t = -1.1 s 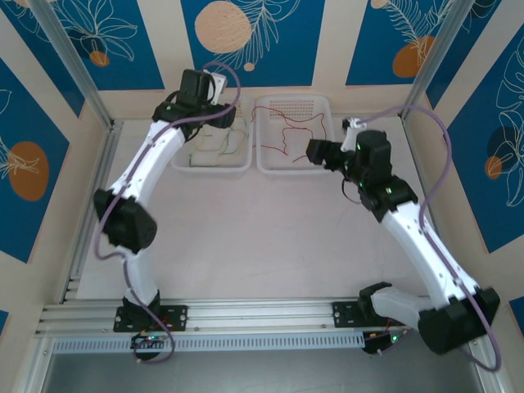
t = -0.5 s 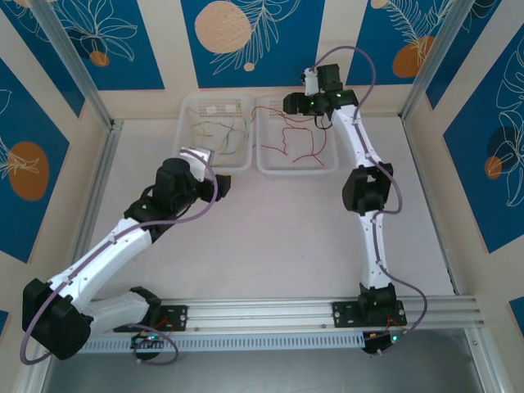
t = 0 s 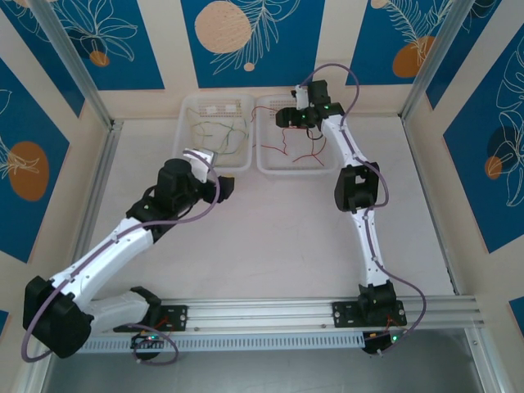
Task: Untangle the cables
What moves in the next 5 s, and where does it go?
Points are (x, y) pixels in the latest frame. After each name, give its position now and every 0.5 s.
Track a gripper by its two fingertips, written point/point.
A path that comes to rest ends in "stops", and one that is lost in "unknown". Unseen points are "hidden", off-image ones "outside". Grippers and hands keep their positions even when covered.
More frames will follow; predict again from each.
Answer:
robot's left gripper: (210, 170)/(231, 177) (214, 170)/(235, 178) (215, 171)/(236, 179) (216, 173)/(237, 181) (214, 173)/(236, 180) (211, 173)/(233, 181) (210, 175)/(233, 182) (209, 176)/(231, 183) (210, 176)/(232, 183) (204, 177)/(228, 183) (144, 187)/(174, 185)
robot's right gripper: (278, 120)/(294, 120) (278, 118)/(294, 120) (277, 120)/(285, 123) (281, 125)/(281, 125) (294, 120)/(294, 120) (302, 120)/(302, 120) (286, 81)/(286, 81) (295, 97)/(295, 97) (305, 124)/(305, 124) (305, 136)/(320, 142) (329, 126)/(358, 133)

